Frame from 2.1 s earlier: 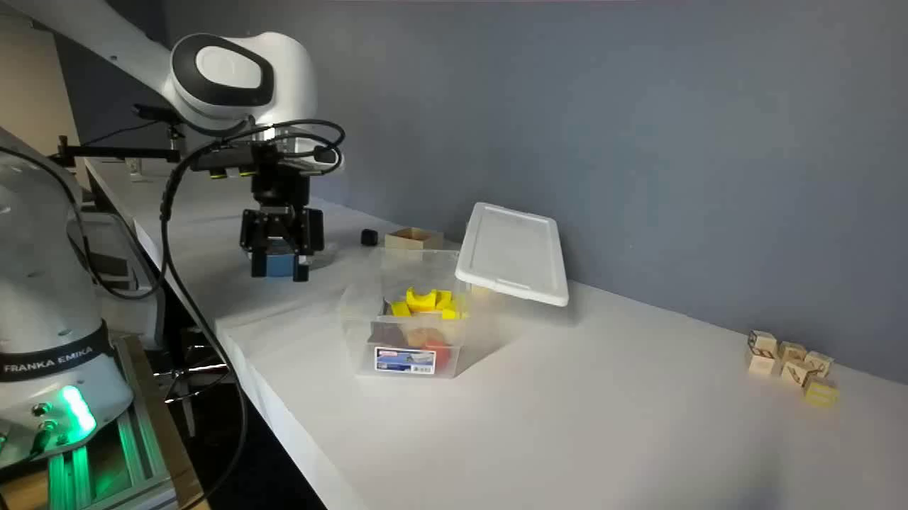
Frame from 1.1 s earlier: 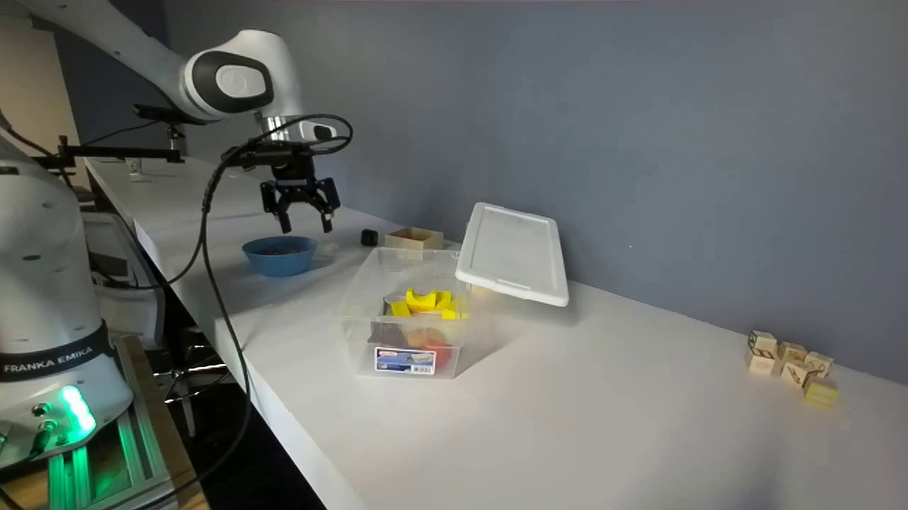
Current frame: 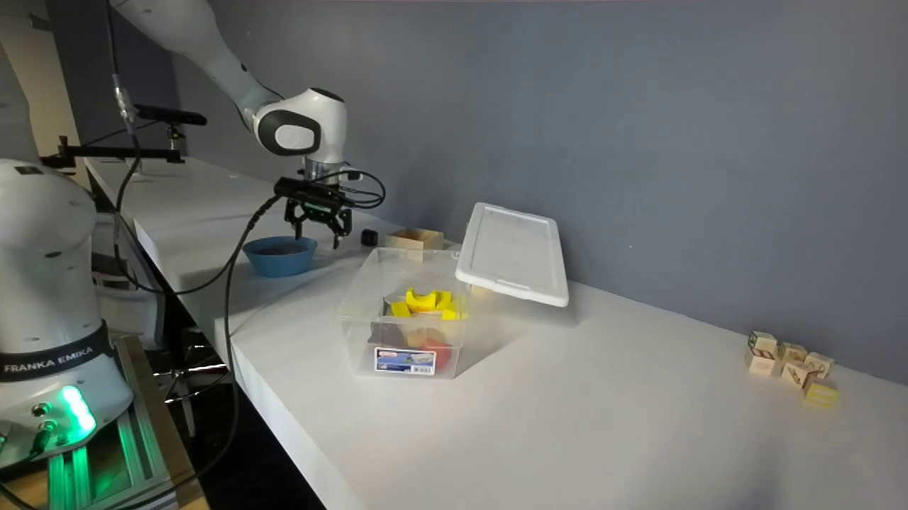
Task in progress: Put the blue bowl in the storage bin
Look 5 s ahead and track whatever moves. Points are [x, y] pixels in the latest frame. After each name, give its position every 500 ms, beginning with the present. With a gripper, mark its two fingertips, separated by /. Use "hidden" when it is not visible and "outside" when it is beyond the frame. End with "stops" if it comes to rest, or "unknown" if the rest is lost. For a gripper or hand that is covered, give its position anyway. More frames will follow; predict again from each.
gripper: [335, 247]/[300, 239] [332, 250]/[301, 239] [324, 264]/[307, 257] [313, 264]/[310, 262] [320, 262]/[317, 261] [329, 247]/[326, 245] [326, 250]/[316, 243] [333, 260]/[311, 243] [324, 270]/[308, 255] [320, 268]/[315, 264] [319, 267]/[316, 264]

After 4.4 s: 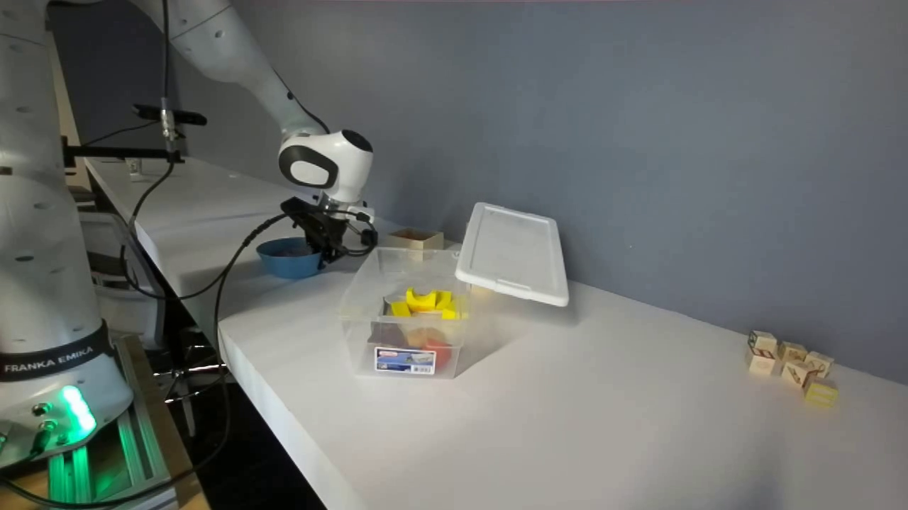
blue bowl: [292, 256] [289, 250] [286, 244] [284, 237] [287, 217] [298, 203] [315, 208] [342, 219] [385, 226] [411, 248] [415, 276]
gripper: [321, 269]/[314, 263] [319, 268]/[316, 265] [317, 260]/[313, 256] [311, 253]/[307, 249] [317, 232]/[313, 229] [324, 221]/[321, 216] [328, 227]/[325, 222] [356, 242]/[355, 237] [396, 244]/[395, 238] [422, 272]/[421, 266] [418, 300]/[418, 294]

